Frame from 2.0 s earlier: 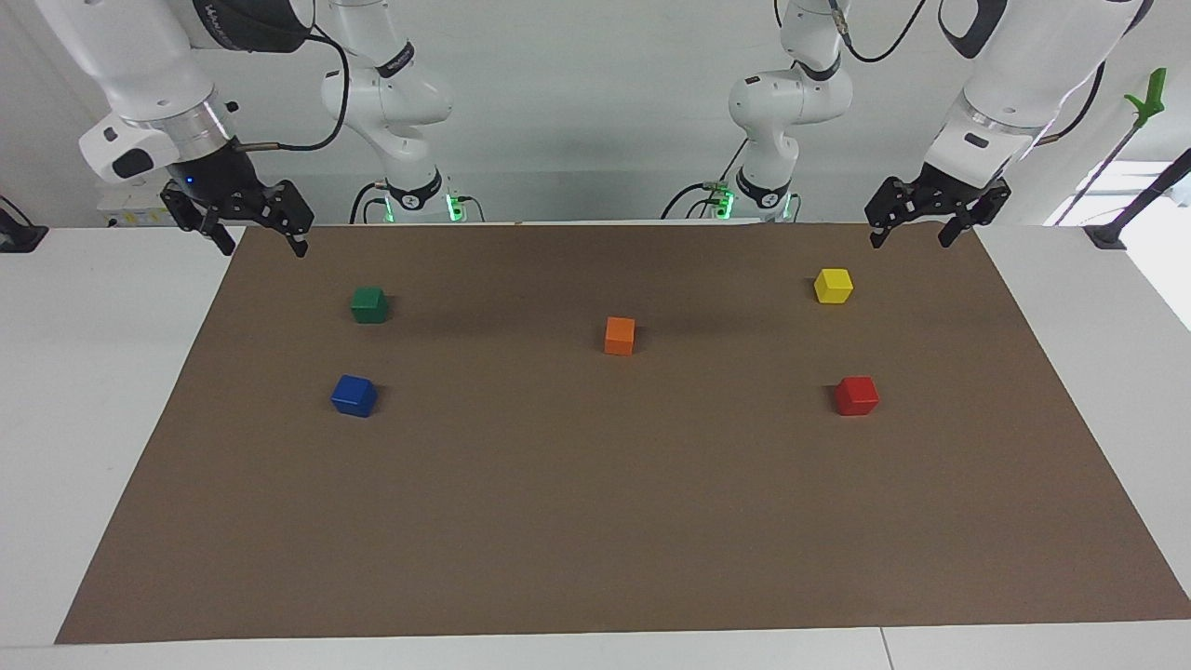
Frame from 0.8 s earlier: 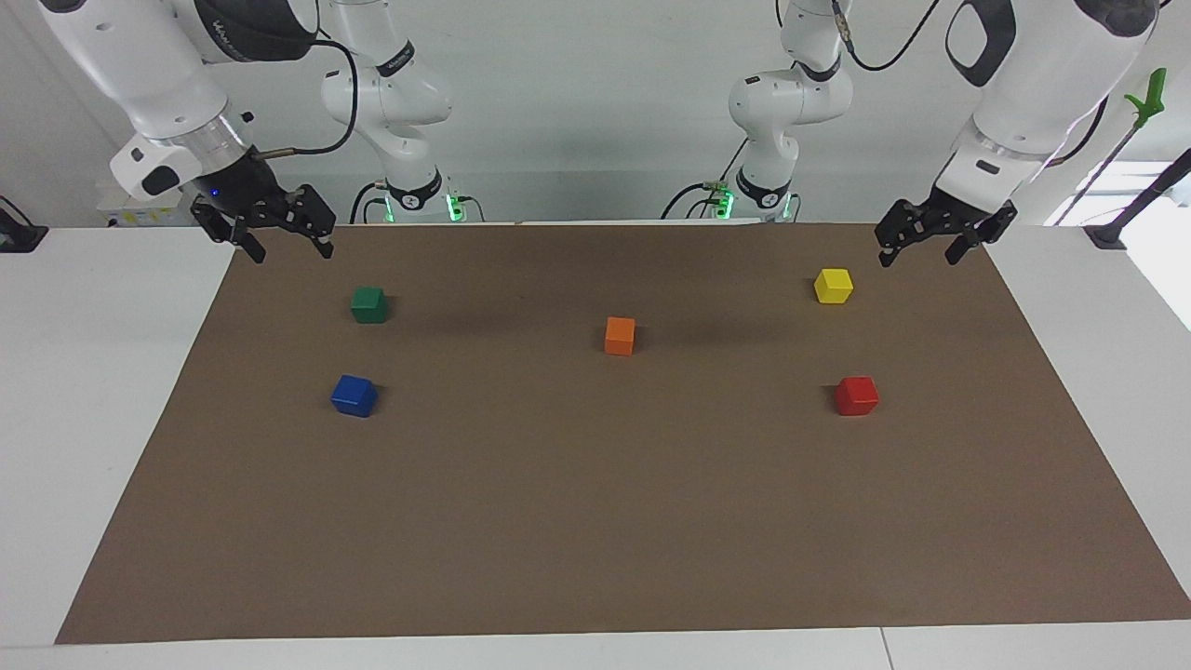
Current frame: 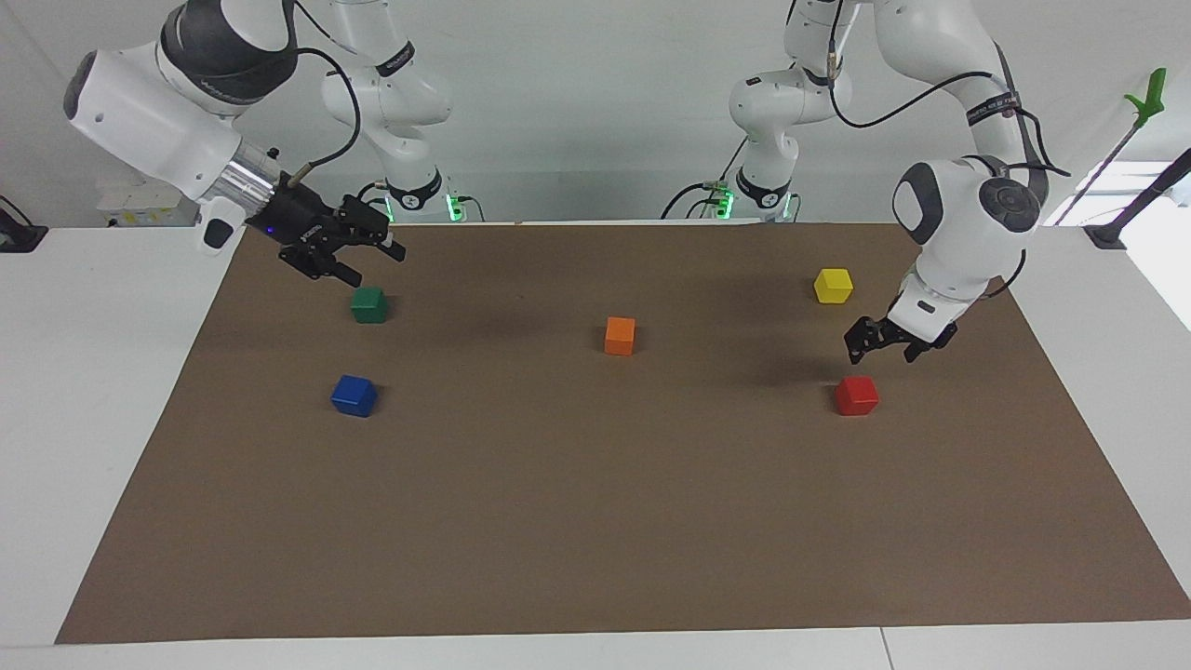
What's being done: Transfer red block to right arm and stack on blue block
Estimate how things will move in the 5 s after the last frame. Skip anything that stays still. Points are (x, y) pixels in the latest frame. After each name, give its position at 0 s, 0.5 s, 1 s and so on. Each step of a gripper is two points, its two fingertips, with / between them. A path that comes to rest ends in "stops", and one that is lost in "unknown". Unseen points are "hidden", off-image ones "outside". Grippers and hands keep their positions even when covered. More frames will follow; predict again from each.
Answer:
red block: (856, 395) (856, 395) (856, 394) (847, 382) (787, 281) (720, 189) (672, 181) (644, 177) (633, 177) (630, 180) (630, 187)
robot's left gripper: (857, 361)/(908, 358) (841, 384)/(890, 382) (831, 397)/(874, 396) (829, 387)/(853, 383) (767, 276)/(785, 264) (713, 199)/(714, 176) (651, 188)/(644, 158) (639, 198)/(630, 169) (629, 200)/(620, 171) (629, 201)/(618, 173) (653, 198)/(635, 148)
robot's right gripper: (360, 280)/(401, 257) (424, 281)/(445, 246) (489, 260)/(490, 217) (559, 230)/(545, 185) (582, 202)/(554, 162) (612, 208)/(575, 179) (634, 212)/(600, 181) (659, 205)/(626, 175) (661, 198)/(637, 178) (664, 196)/(646, 182) (666, 200)/(649, 186)

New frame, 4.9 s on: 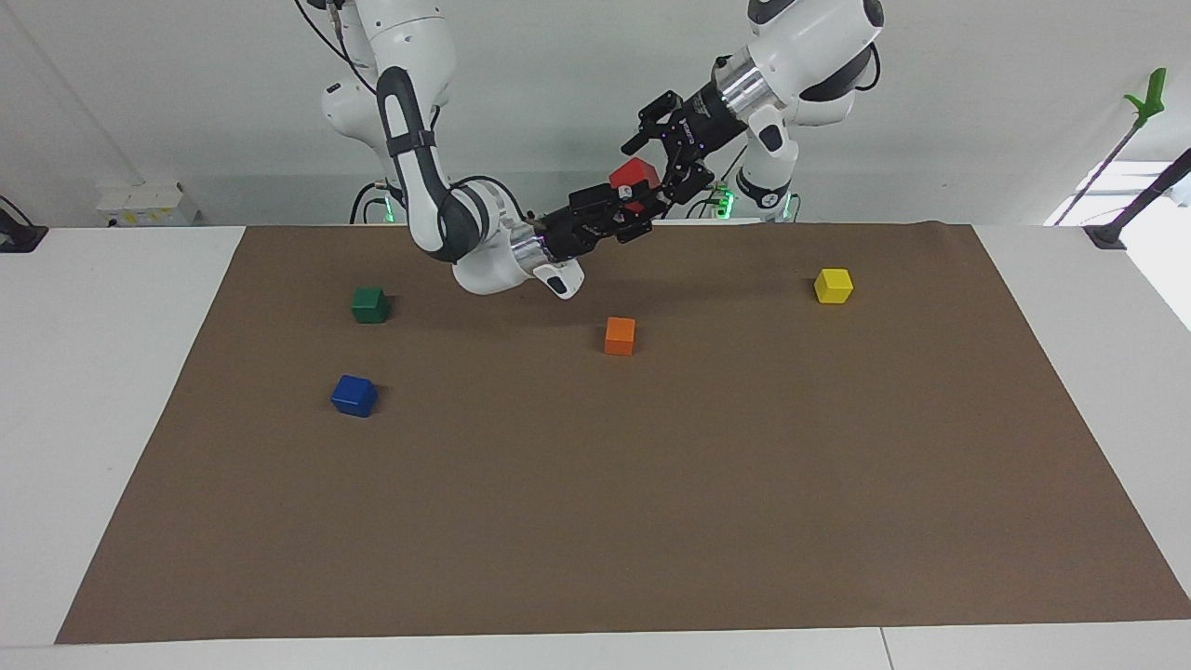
red block: (635, 182) (615, 205) (554, 215) (488, 240) (413, 283) (361, 329) (350, 367) (348, 382) stops
robot's left gripper: (641, 203)/(623, 156) (723, 188)/(707, 145) (826, 203)/(833, 173) (884, 175)/(935, 159) (916, 210)/(972, 192) (922, 206)/(980, 190) (916, 208)/(977, 199) (913, 212)/(973, 208) (908, 223)/(970, 222) (899, 227)/(962, 226) (895, 227)/(958, 226)
robot's right gripper: (668, 199)/(651, 185) (648, 220)/(635, 205) (583, 232)/(583, 211) (505, 267)/(520, 249) (402, 309)/(431, 299) (352, 351)/(386, 349) (336, 391)/(369, 391) (338, 409)/(369, 412) stops

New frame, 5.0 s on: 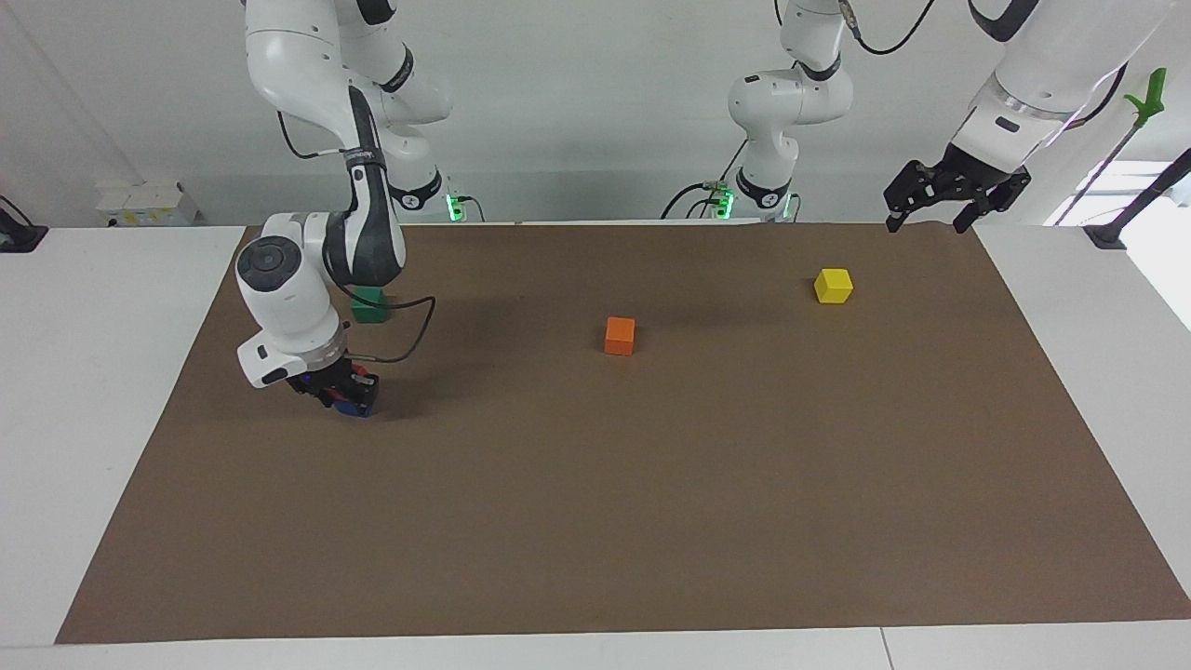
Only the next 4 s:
robot's left gripper: (895, 227)/(958, 226) (896, 226)/(959, 226) (897, 225)/(959, 224) (902, 215)/(966, 214) (914, 174)/(980, 173) (901, 111)/(967, 110) stops
robot's right gripper: (330, 404)/(360, 410) (319, 400)/(365, 409) (300, 397)/(355, 408) (255, 340)/(321, 347) (252, 257)/(321, 261) (238, 238)/(309, 238) (232, 264)/(304, 263) stops

